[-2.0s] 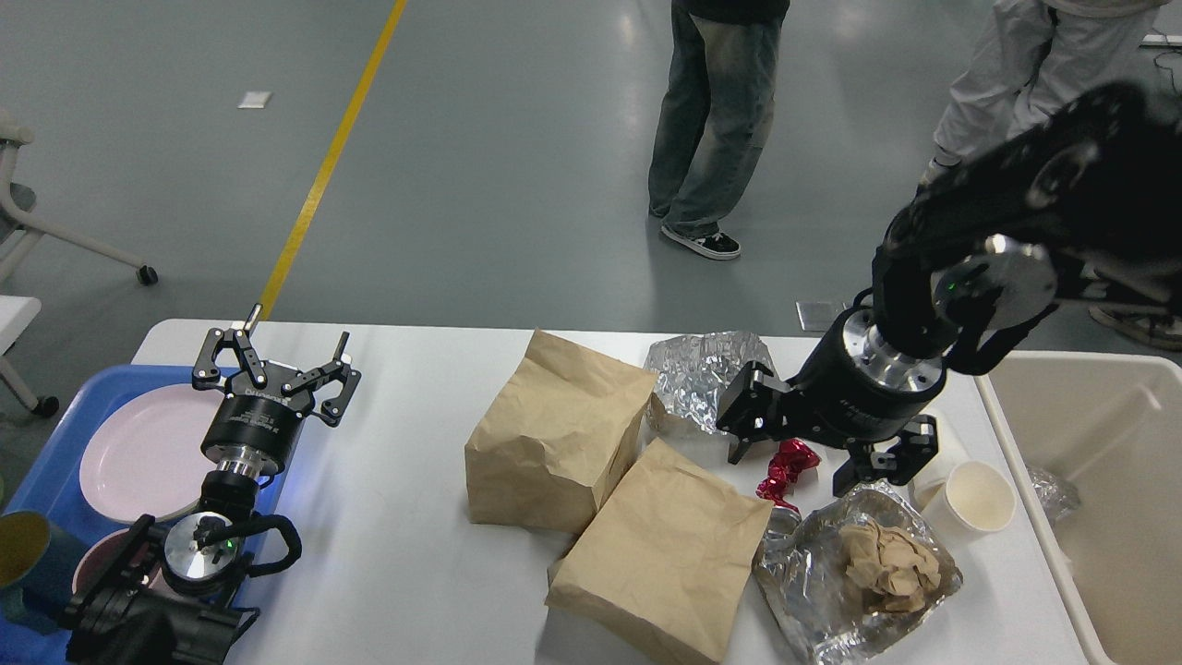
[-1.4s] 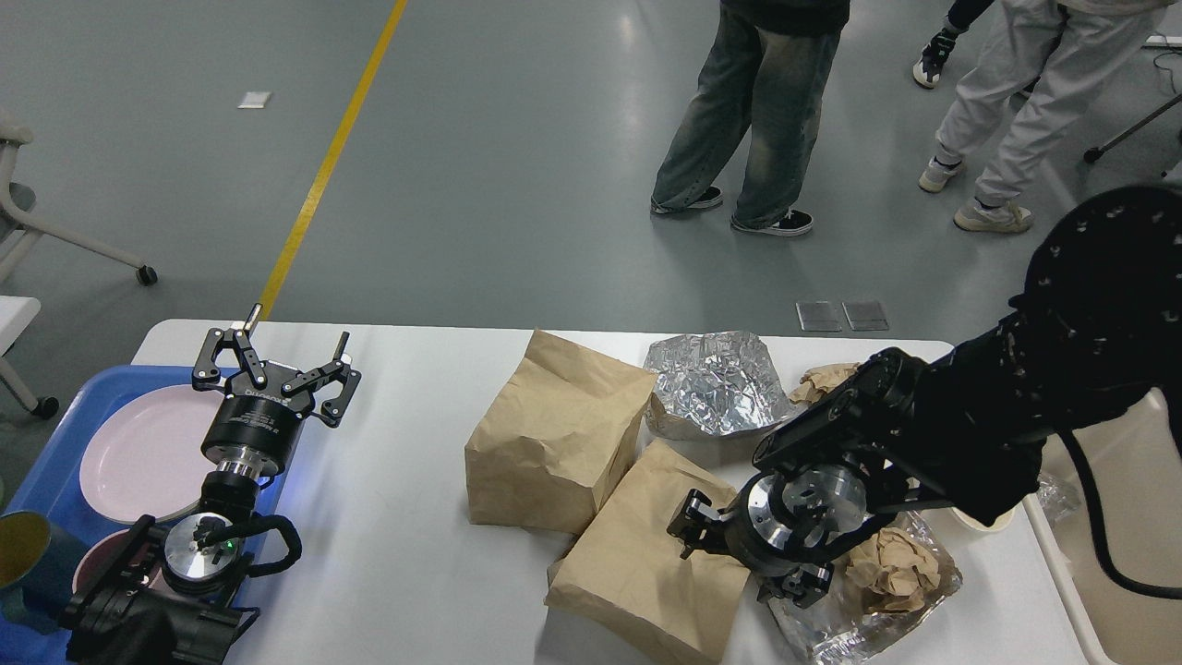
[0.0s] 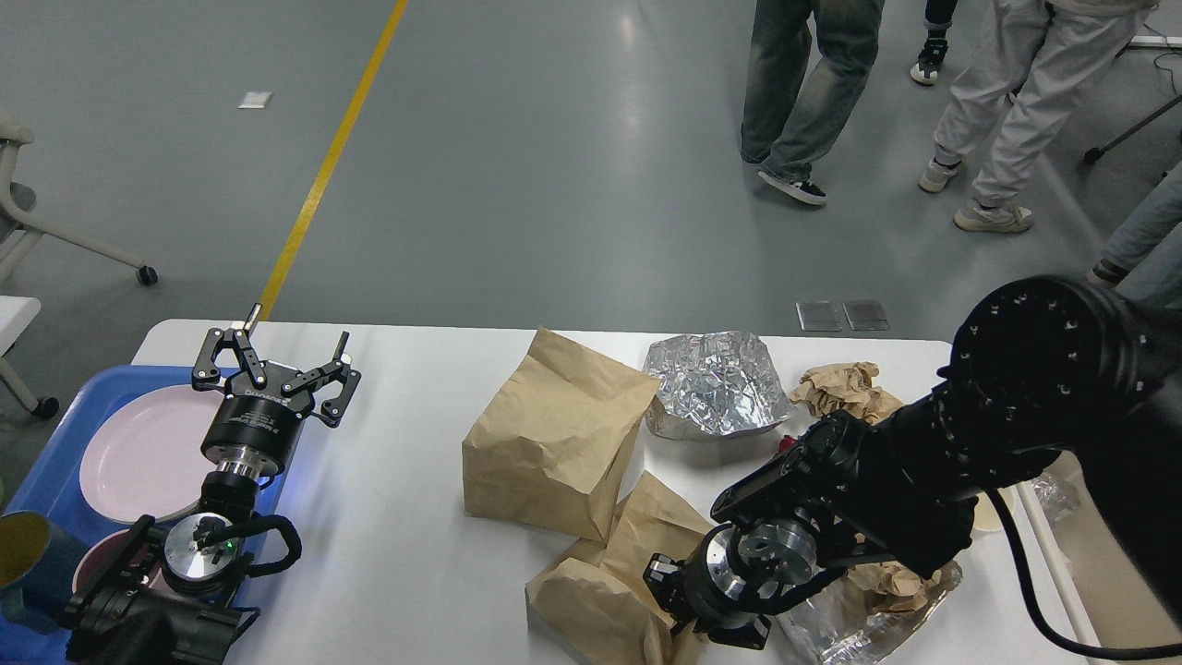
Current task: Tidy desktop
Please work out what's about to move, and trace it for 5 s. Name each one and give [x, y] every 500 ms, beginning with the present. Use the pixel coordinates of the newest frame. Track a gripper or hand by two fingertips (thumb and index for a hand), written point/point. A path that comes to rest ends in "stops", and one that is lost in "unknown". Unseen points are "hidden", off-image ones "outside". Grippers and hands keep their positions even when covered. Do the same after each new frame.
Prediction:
brown paper bag: [622, 578] [672, 524] [772, 402] [944, 359] [1133, 443] [1127, 555] [1125, 554] [1111, 593] stops
robot's right gripper: [676, 629]/[676, 629] [726, 580]/[726, 580] [817, 437]/[817, 437] [1014, 366]/[1014, 366] outside outside [1120, 574]/outside [1138, 565]/outside outside [971, 271]/[1074, 291] [812, 333]/[916, 355]

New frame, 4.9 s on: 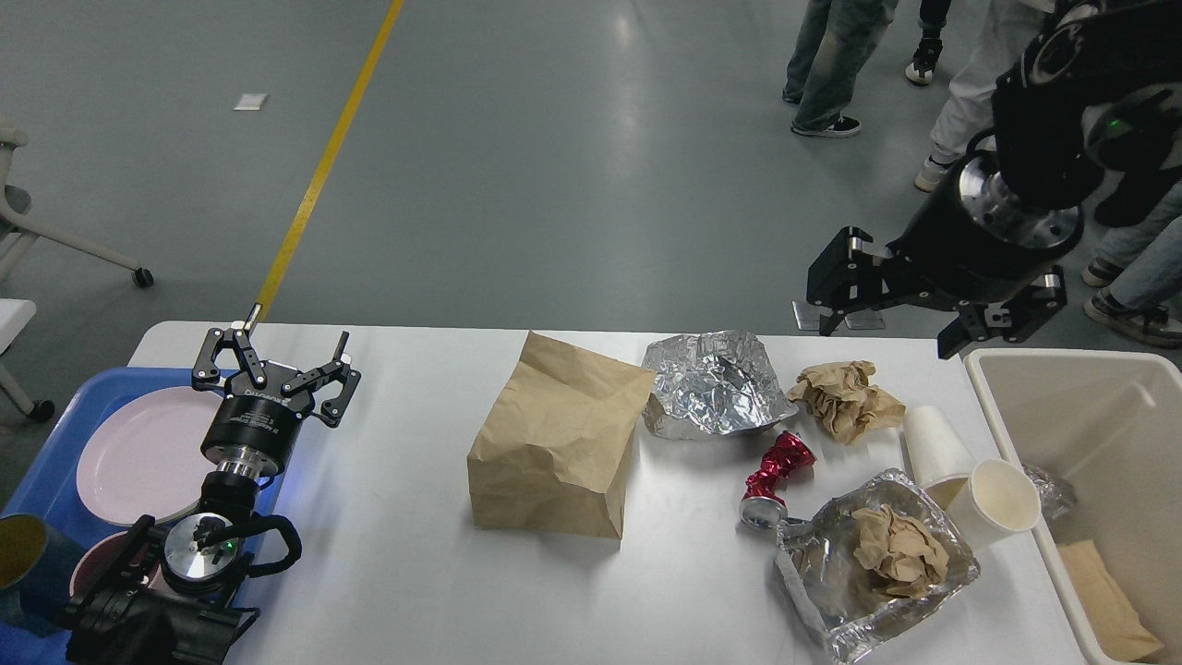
brown paper bag: [558, 440] [558, 440] [558, 440] [558, 440] [561, 444] [578, 479] [576, 489] [628, 468] [757, 366] [945, 312] [1120, 420]
robot's right gripper: [826, 329]/[931, 347] [789, 324]/[888, 349] [619, 398]/[691, 431] [591, 426]/[650, 466] [572, 443]/[627, 483] [614, 504]/[614, 504] [610, 512]/[610, 512] [647, 491]/[647, 491] [757, 372]/[757, 372] [1003, 315]/[1003, 315] outside

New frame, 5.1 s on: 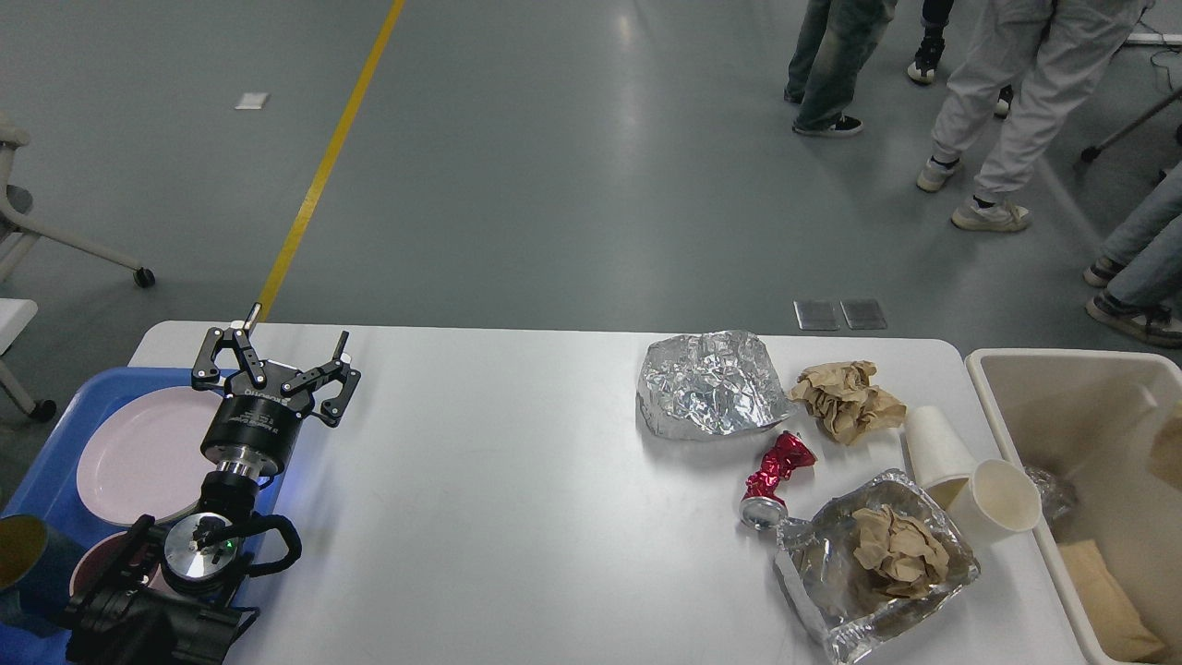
brown paper bag: [1171, 451] [1148, 505] [1127, 559] [1120, 591] [1121, 591] [1121, 591] [1121, 591] [1121, 591] [1121, 591] [1121, 591] hidden
robot's right gripper: outside outside [1151, 553]/outside [1165, 541]/outside [1140, 375]/outside [940, 320]/[1053, 323] [860, 416]/[966, 422] [812, 379]/[893, 415] [660, 375]/[695, 440] [689, 385]/[711, 446] [701, 429]/[710, 452]

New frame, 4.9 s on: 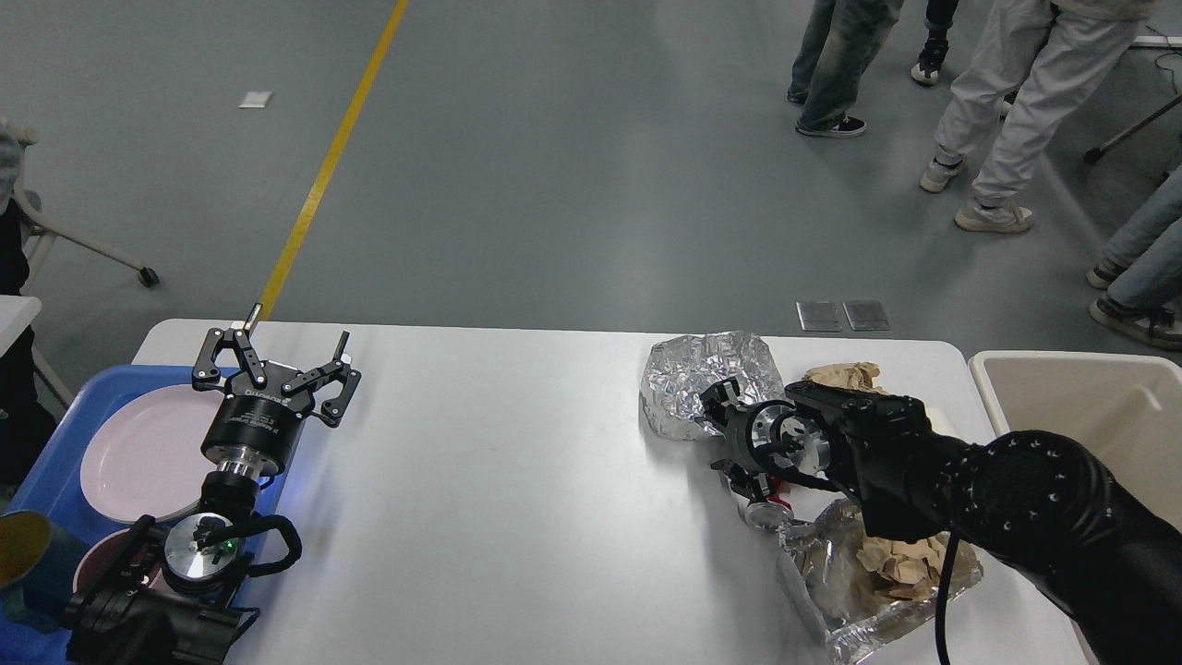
crumpled aluminium foil: [711, 386] [700, 384] [740, 344] [790, 294] [977, 313] [1131, 399] [1149, 500] [1117, 566] [1069, 531] [1055, 502] [1055, 495]
robot's right gripper: [699, 422]/[711, 456] [708, 441]/[708, 441] [701, 409]/[701, 409] [816, 319]/[816, 319] [1013, 367]/[1013, 367] outside outside [1171, 573]/outside outside [1129, 381]/outside [898, 375]/[1013, 390]

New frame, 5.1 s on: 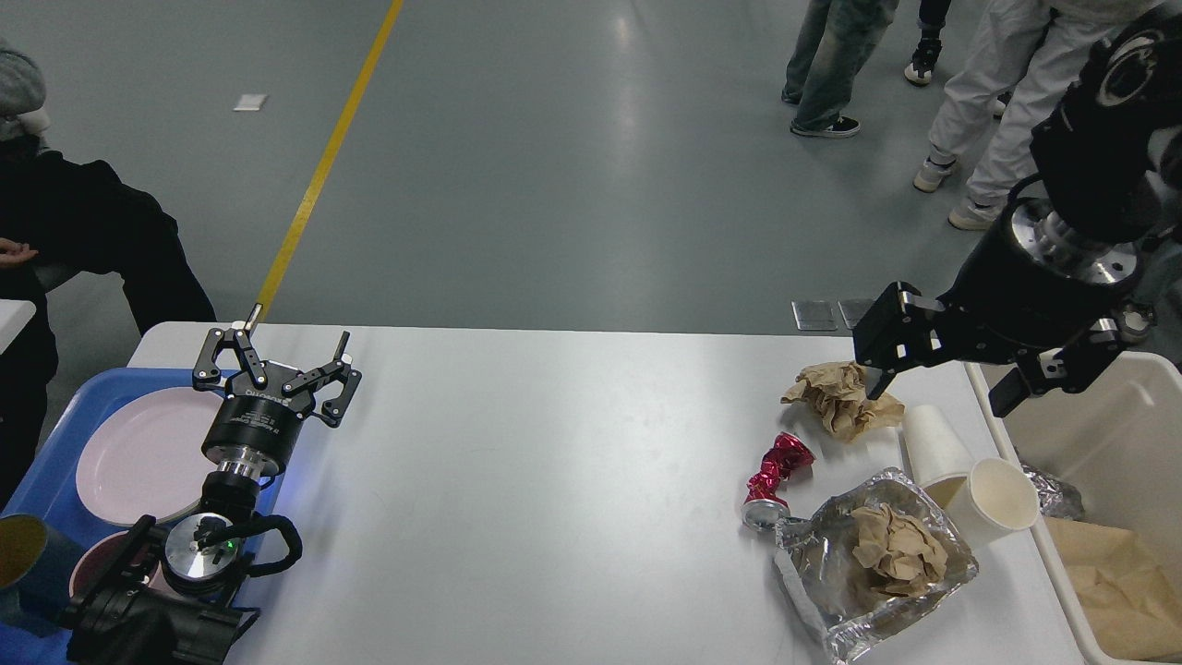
white paper cup: [994, 504] [994, 504] [994, 504] [993, 507] [997, 505] [1019, 482] [1110, 453] [1143, 490] [1150, 540] [1159, 577] hidden
hand on the left: [28, 246]/[37, 253] [31, 242]/[42, 248] [36, 240]/[46, 246] [34, 241]/[44, 249] [36, 241]/[47, 248] [33, 242]/[42, 249] [37, 240]/[46, 248] [44, 238]/[54, 250] [55, 232]/[64, 252] [66, 224]/[78, 250] [75, 234]/[89, 255]
robot's right gripper: [868, 393]/[983, 406] [942, 411]/[1054, 437] [1015, 499]/[1099, 544] [1009, 523]/[1030, 539] [1014, 543]/[1014, 543] [1050, 509]/[1050, 509] [1148, 476]/[1148, 476] outside outside [1157, 588]/outside [1178, 576]/outside

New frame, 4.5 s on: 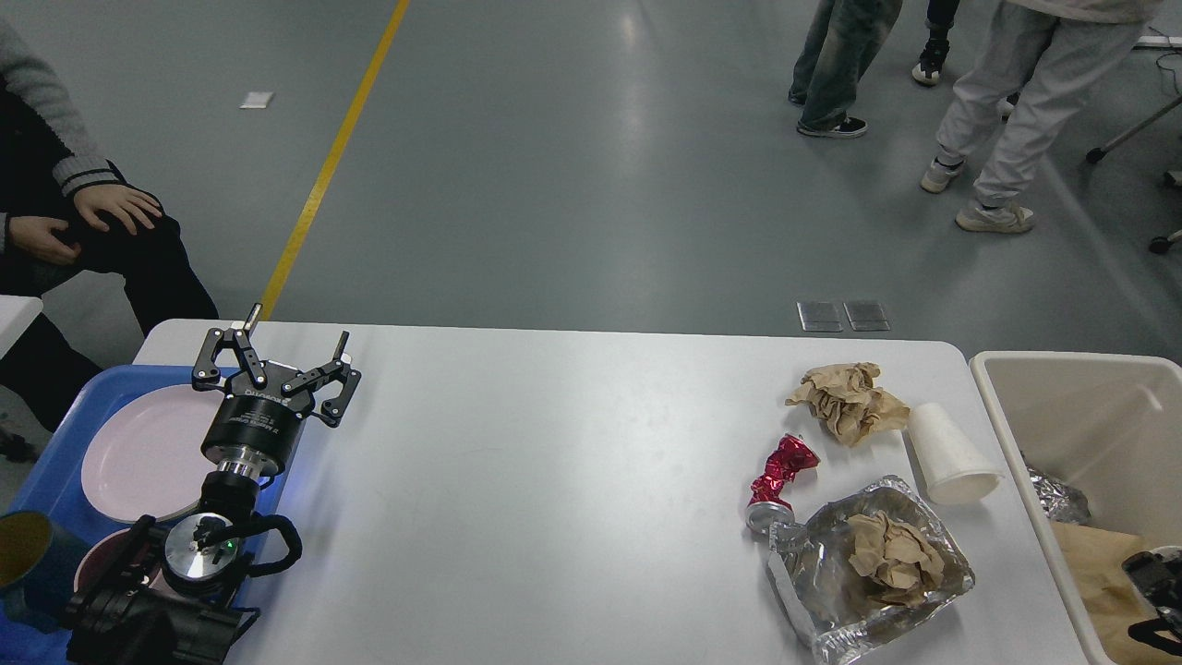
white paper cup: [949, 454] [949, 454] [949, 454] [949, 454] [949, 454] [948, 454] [946, 454] [945, 455] [945, 458] [959, 463] [1006, 441]
hand on the right: [105, 229]/[135, 233] [108, 225]/[136, 231] [97, 213]/[121, 226] [70, 193]/[85, 218] stops
robot's right gripper: [1159, 587]/outside outside [1127, 438]/outside [944, 381]/[1049, 389] [859, 418]/[966, 419] [901, 432]/[989, 470] [929, 442]/[972, 510] [947, 429]/[974, 496] [941, 449]/[947, 483] [957, 468]/[957, 468] [990, 417]/[990, 417]

